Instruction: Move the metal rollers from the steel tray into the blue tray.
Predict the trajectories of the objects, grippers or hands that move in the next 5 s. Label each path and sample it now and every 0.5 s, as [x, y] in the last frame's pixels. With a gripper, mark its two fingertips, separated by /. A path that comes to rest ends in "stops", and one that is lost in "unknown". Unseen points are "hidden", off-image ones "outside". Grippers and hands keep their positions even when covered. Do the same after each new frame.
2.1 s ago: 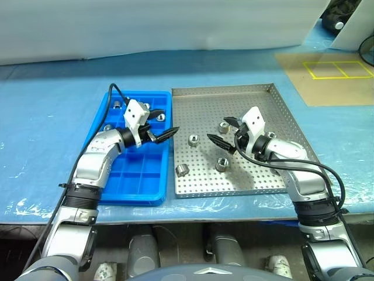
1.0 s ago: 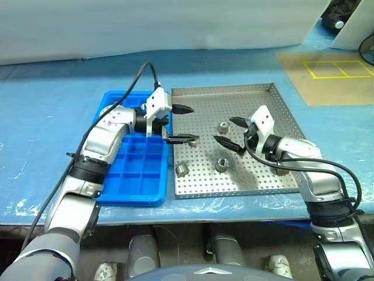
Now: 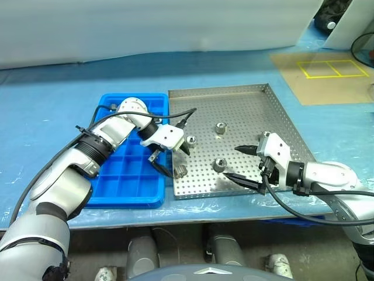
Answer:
metal roller: [191, 142] hidden hidden hidden hidden hidden [183, 144] [183, 143] [183, 148] [186, 150] [185, 143]
metal roller: [181, 172] [177, 172] [172, 172] [169, 172] [167, 173] [171, 171] [180, 169] [176, 168] [170, 168] stops
metal roller: [220, 165] [216, 164] [210, 163] [208, 165] [207, 167] [207, 168] stops
metal roller: [221, 128] [217, 128] [210, 127] [208, 128] [207, 129] [209, 130] [213, 130] stops
metal roller: [265, 137] [260, 136] [253, 133] [252, 135] [252, 137] [254, 138] [257, 140] stops
perforated steel tray: [235, 140] [231, 140] [224, 139] [222, 140] [221, 141] [223, 141] [227, 142] stops
left gripper: [190, 155]/[173, 177] [186, 162]/[176, 184] [177, 166]/[176, 181] [173, 168]/[173, 180] [169, 170]/[169, 179] [177, 159]/[175, 165] [192, 141]/[188, 143] [182, 140]/[179, 145] [184, 146]/[181, 150] [190, 147]/[187, 152] [189, 138]/[186, 147]
right gripper: [234, 148]/[223, 174] [234, 147]/[223, 172] [233, 148]/[221, 173] [231, 148]/[220, 172] [230, 147]/[219, 171] [230, 147]/[219, 170] [231, 147]/[219, 170] [231, 147]/[220, 170] [233, 147]/[221, 170] [234, 146]/[222, 169] [231, 139]/[219, 163]

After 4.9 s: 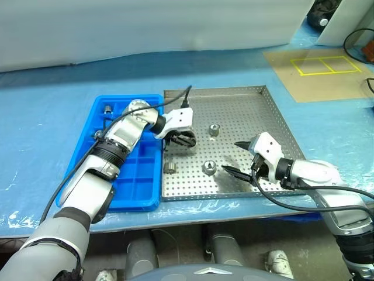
metal roller: [191, 140] [162, 151] [134, 130] [88, 146] [99, 152] [109, 157] hidden [88, 170] [89, 170] stops
metal roller: [169, 168] [171, 167] [178, 167] [184, 167] [183, 167] [185, 167] [180, 166] [171, 167] stops
metal roller: [209, 168] [212, 167] [219, 170] [224, 172] [224, 172] [226, 172] [220, 169] [212, 168] [210, 167] [211, 168] [201, 163]
metal roller: [214, 131] [216, 131] hidden hidden hidden hidden [227, 132] [215, 131] stops
metal roller: [258, 140] hidden [270, 147] hidden hidden hidden [273, 147] [261, 141] stops
perforated steel tray: [228, 142] [230, 142] [239, 145] [247, 147] [247, 147] [248, 148] [241, 145] [229, 142] [227, 142] [228, 142] [230, 143]
left gripper: [195, 136]/[192, 146] [163, 142]/[161, 153] [133, 121]/[133, 133] [87, 139]/[89, 149] [100, 146]/[102, 154] [108, 124]/[118, 143] [189, 117]/[192, 139] [222, 144]/[218, 165] [219, 160]/[212, 180] [218, 164]/[214, 179] [207, 159]/[205, 173]
right gripper: [234, 143]/[221, 166] [217, 123]/[208, 148] [192, 119]/[188, 146] [182, 118]/[179, 146] [179, 119]/[178, 148] [182, 118]/[181, 146] [227, 115]/[218, 139] [248, 130]/[234, 153] [253, 131]/[237, 153] [254, 133]/[237, 155] [243, 130]/[228, 153]

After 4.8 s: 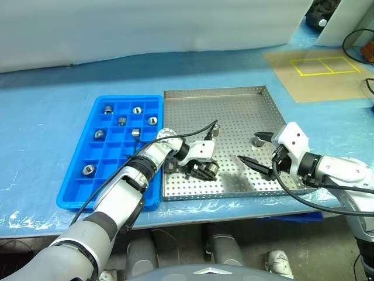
metal roller: [89, 170] [94, 166] [100, 163] [105, 159] [108, 157] [105, 159] [100, 162] [95, 166] [87, 171] [87, 174] [87, 174]
metal roller: [170, 167] [174, 167] [178, 167] [182, 167] [184, 166] [182, 166] [178, 167] [175, 167] [168, 167] stops
metal roller: [212, 169] [183, 154] [155, 139] [131, 130] [124, 133] [130, 140] hidden hidden [111, 151] stops
metal roller: [214, 131] hidden hidden hidden [234, 135] hidden hidden [221, 131] [212, 130] [212, 131] [214, 134]
perforated steel tray: [228, 142] [234, 144] [239, 145] [245, 146] [248, 147] [245, 146] [240, 145] [235, 143] [225, 141] stops
left gripper: [218, 166]/[216, 179] [190, 150]/[189, 163] [161, 134]/[162, 147] [137, 124]/[140, 137] [126, 122]/[133, 139] [135, 118]/[144, 140] [172, 113]/[179, 136] [209, 108]/[214, 131] [217, 119]/[223, 136] [219, 123]/[223, 137] [219, 129]/[220, 138]
right gripper: [254, 134]/[237, 156] [226, 125]/[215, 149] [199, 115]/[192, 142] [176, 112]/[175, 140] [171, 115]/[172, 144] [181, 116]/[180, 144] [205, 117]/[198, 143] [228, 118]/[217, 142] [244, 128]/[228, 151] [247, 131]/[231, 153] [248, 131]/[231, 153]

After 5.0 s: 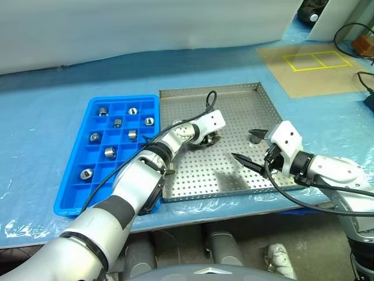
metal roller: [87, 174] [87, 174] [86, 174] [94, 169] [106, 160] [110, 156] [110, 155] [110, 155] [110, 155] [110, 155] [105, 157]
metal roller: [168, 169] [169, 169] [169, 169] [176, 168] [183, 166] [187, 166] [186, 166] [186, 165] [186, 165] [186, 165] [181, 165]
metal roller: [110, 153] [110, 153] [110, 153] hidden [130, 143] [134, 140] [134, 139] [134, 139] [134, 139] [134, 139] hidden
metal roller: [214, 134] [212, 129] [205, 124] [176, 126] [136, 141] [114, 149] [102, 142] [112, 161] [120, 173] [121, 178] [115, 180]
perforated steel tray: [225, 141] [225, 141] [225, 141] [234, 143] [246, 145] [251, 148] [251, 148] [251, 148] [251, 148] [251, 148] [244, 145]
left gripper: [219, 129]/[220, 138] [214, 124]/[217, 134] [207, 119]/[211, 131] [181, 119]/[183, 134] [141, 134]/[144, 150] [117, 141]/[123, 157] [104, 135]/[111, 149] [114, 154]/[120, 168] [117, 157]/[124, 178] [120, 152]/[127, 172] [144, 135]/[151, 156]
right gripper: [248, 131]/[231, 153] [246, 127]/[229, 150] [236, 121]/[222, 144] [207, 111]/[198, 138] [174, 114]/[173, 142] [160, 120]/[164, 149] [164, 121]/[166, 150] [165, 121]/[166, 149] [165, 121]/[167, 149] [167, 121]/[168, 149] [183, 127]/[183, 154]

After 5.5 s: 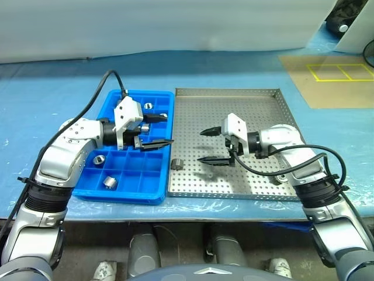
metal roller: [99, 160] hidden hidden hidden hidden [103, 157] [107, 156] [109, 155] [109, 154] [104, 157] hidden
metal roller: [177, 164] [178, 164] [180, 164] [180, 163] [183, 158] [170, 141] [148, 140] [137, 147] [141, 155] [141, 161] [131, 164]
metal roller: hidden hidden [126, 141] [126, 141] [126, 141] [126, 141] [130, 140] [132, 139] [133, 138] [128, 140] hidden
metal roller: [110, 183] [111, 182] [113, 181] [113, 181] [113, 181] [113, 181] [117, 179] [118, 177] [119, 177] [115, 179] hidden
metal roller: hidden hidden [274, 145] [275, 146] [275, 146] hidden [279, 149] [280, 150] [281, 150] [276, 147] [262, 141]
perforated steel tray: [238, 143] [240, 143] [241, 144] [242, 144] [242, 144] [242, 144] [246, 145] [248, 146] [248, 146] [243, 145] [230, 141]
left gripper: [168, 119]/[174, 140] [158, 134]/[163, 158] [151, 146]/[156, 171] [151, 144]/[155, 169] [150, 143]/[154, 168] [129, 130]/[135, 153] [108, 128]/[120, 150] [106, 130]/[118, 152] [123, 124]/[133, 145] [154, 114]/[161, 136] [193, 115]/[196, 136]
right gripper: [200, 133]/[197, 159] [187, 143]/[185, 168] [181, 150]/[180, 173] [182, 156]/[180, 171] [185, 152]/[182, 164] [172, 135]/[171, 148] [150, 133]/[149, 146] [137, 139]/[136, 153] [153, 127]/[151, 145] [196, 111]/[188, 130] [250, 117]/[235, 131]

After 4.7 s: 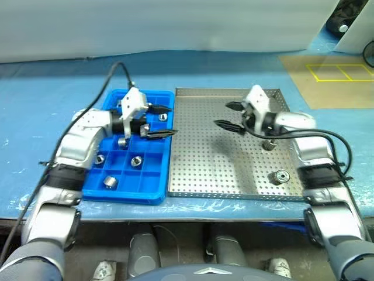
metal roller: [99, 159] hidden hidden hidden hidden [94, 165] [101, 161] [107, 157] [106, 159] hidden [85, 174]
metal roller: [136, 162] [127, 166] [130, 166] [131, 166] [132, 165] [133, 165] [139, 163] [144, 161] [143, 161] [134, 165] hidden
metal roller: [123, 143] hidden hidden hidden hidden hidden [125, 143] [131, 140] [130, 141] hidden [109, 152]
metal roller: [269, 144] [257, 138] [261, 138] [243, 133] [219, 127] [196, 121] [173, 132] [165, 145] [164, 146] [152, 147] hidden
perforated steel tray: [238, 143] [226, 140] [228, 140] [229, 141] [231, 142] [234, 143] [241, 145] [247, 148] [247, 147] [235, 144] [227, 142]
left gripper: [173, 110]/[178, 131] [206, 118]/[207, 140] [204, 123]/[205, 145] [191, 123]/[193, 145] [177, 122]/[181, 144] [163, 122]/[168, 143] [137, 121]/[146, 142] [128, 124]/[140, 145] [148, 120]/[157, 141] [186, 122]/[191, 144] [212, 133]/[213, 156]
right gripper: [226, 105]/[213, 121] [266, 125]/[250, 137] [271, 132]/[255, 140] [248, 128]/[235, 137] [221, 122]/[210, 132] [193, 115]/[186, 126] [169, 122]/[165, 137] [160, 130]/[158, 148] [179, 120]/[175, 136] [234, 128]/[225, 143] [261, 146]/[249, 160]

